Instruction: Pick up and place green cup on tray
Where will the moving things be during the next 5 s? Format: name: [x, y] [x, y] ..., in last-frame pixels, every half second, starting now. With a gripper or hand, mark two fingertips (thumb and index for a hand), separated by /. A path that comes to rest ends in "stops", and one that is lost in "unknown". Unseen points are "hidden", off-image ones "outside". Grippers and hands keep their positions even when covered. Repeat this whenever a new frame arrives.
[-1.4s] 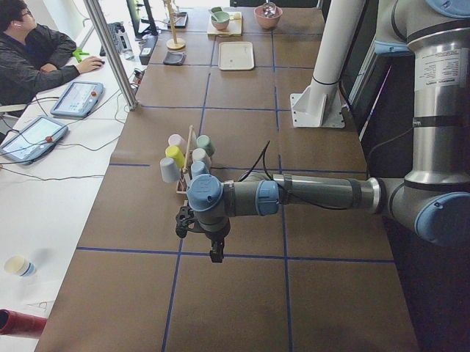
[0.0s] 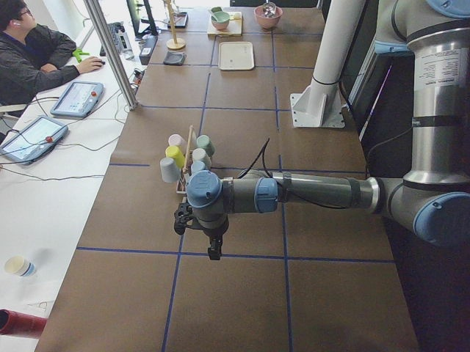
hand on the left: [51, 65]/[57, 70] [70, 53]/[75, 55] [88, 40]/[94, 40] [107, 27]/[113, 26] [108, 26]/[115, 24] [108, 26]/[115, 24] [108, 26]/[115, 24] [108, 26]/[115, 25] [108, 29]/[115, 27] [108, 31]/[115, 30] [109, 34]/[115, 33]
robot's left gripper: [219, 254]/[223, 228] [218, 253]/[222, 227] [217, 251]/[221, 225] [217, 250]/[221, 224] [216, 249]/[221, 223] [216, 248]/[220, 222] stops
robot's right gripper: [234, 7]/[234, 2] [231, 9]/[232, 4] [229, 20]/[231, 14] [234, 31]/[235, 26] [238, 39]/[238, 33] [239, 43]/[239, 36] [239, 45]/[239, 38] [240, 45]/[240, 39] [240, 45]/[240, 41] stops

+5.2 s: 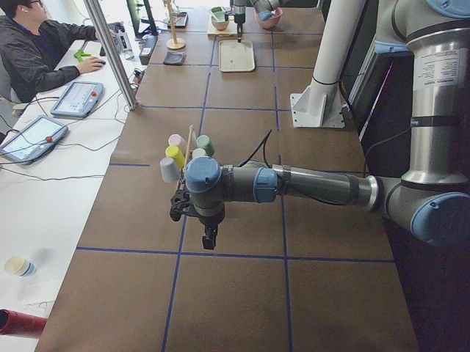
cream tray: [236, 56] [230, 56] [223, 57] [218, 61] [223, 81] [226, 93] [230, 98] [233, 103] [234, 104] stops
hand on the left: [109, 35]/[115, 34] [91, 44]/[95, 47] [72, 54]/[74, 61] [58, 61]/[58, 71] [58, 64]/[60, 71] stops
hand on the right: [96, 58]/[105, 62] [90, 55]/[98, 58] [85, 52]/[92, 54] stops
robot's right gripper: [240, 43]/[240, 43] [238, 36]/[238, 36] [232, 35]/[232, 35] [228, 49]/[228, 49] [234, 74]/[235, 74] [242, 86]/[242, 85] stops

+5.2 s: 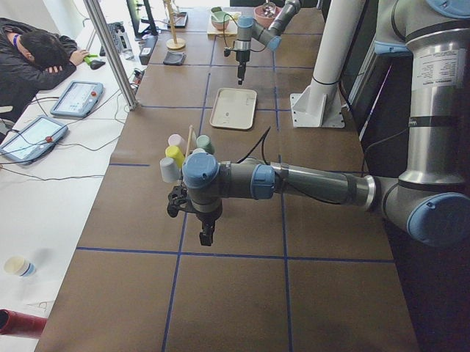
robot's left gripper: [210, 240]/[215, 215] [195, 211]/[204, 187] [188, 184]/[201, 164] [186, 169]/[202, 154] [191, 132]/[209, 124] [194, 122]/[213, 126] [205, 115]/[223, 127] [213, 115]/[229, 128] [209, 120]/[224, 132] [206, 127]/[221, 139] [205, 127]/[219, 138]
robot's right gripper: [240, 86]/[242, 82] [234, 76]/[238, 71] [229, 61]/[232, 54] [226, 49]/[228, 41] [226, 34]/[226, 26] [229, 21]/[228, 14] [229, 15]/[228, 9] stops

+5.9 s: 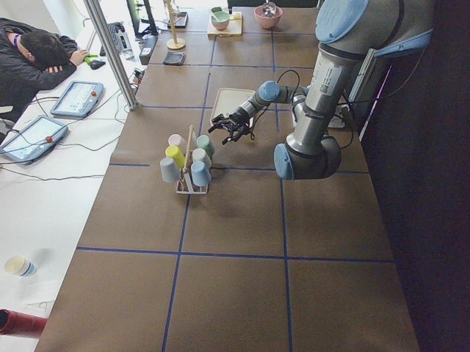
green cup: [206, 145] [206, 145] [206, 145] [206, 145] [205, 145] [205, 145] [204, 144] [204, 143] [203, 139] [203, 135] [202, 130]
robot's left gripper: [209, 133]/[222, 144] [208, 134]/[220, 145] [203, 137]/[215, 148] [200, 140]/[212, 151] [199, 142]/[211, 153] [198, 142]/[210, 153] [198, 143]/[207, 151] [198, 141]/[207, 149] [199, 139]/[207, 148] [199, 134]/[207, 143] [198, 129]/[206, 138]

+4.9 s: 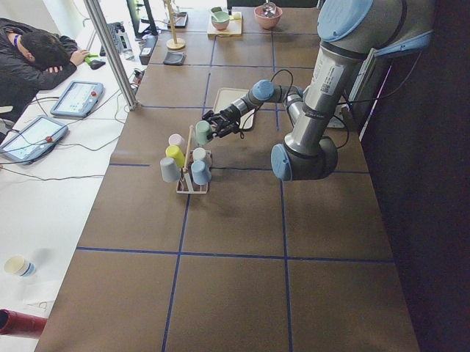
green cup: [203, 132] [199, 122] [195, 112] [199, 108] [206, 104] [213, 102] [217, 102] [221, 101] [225, 101] [231, 101] [233, 100]
robot's left gripper: [199, 130]/[207, 139] [192, 124]/[201, 133] [188, 111]/[197, 122] [193, 102]/[202, 113] [201, 102]/[211, 112] [207, 101]/[217, 106] [211, 103]/[221, 104] [218, 104]/[227, 101] [221, 105]/[229, 100] [229, 104]/[237, 98] [230, 104]/[238, 98]

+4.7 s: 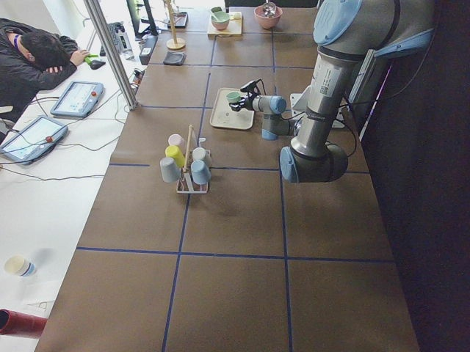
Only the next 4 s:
robot's left gripper: [231, 104]/[239, 99] [229, 102]/[237, 97] [227, 101]/[235, 96] [224, 102]/[233, 96] [223, 100]/[234, 93] [220, 93]/[231, 85] [213, 82]/[224, 75] [201, 81]/[214, 73] [187, 107]/[199, 93]

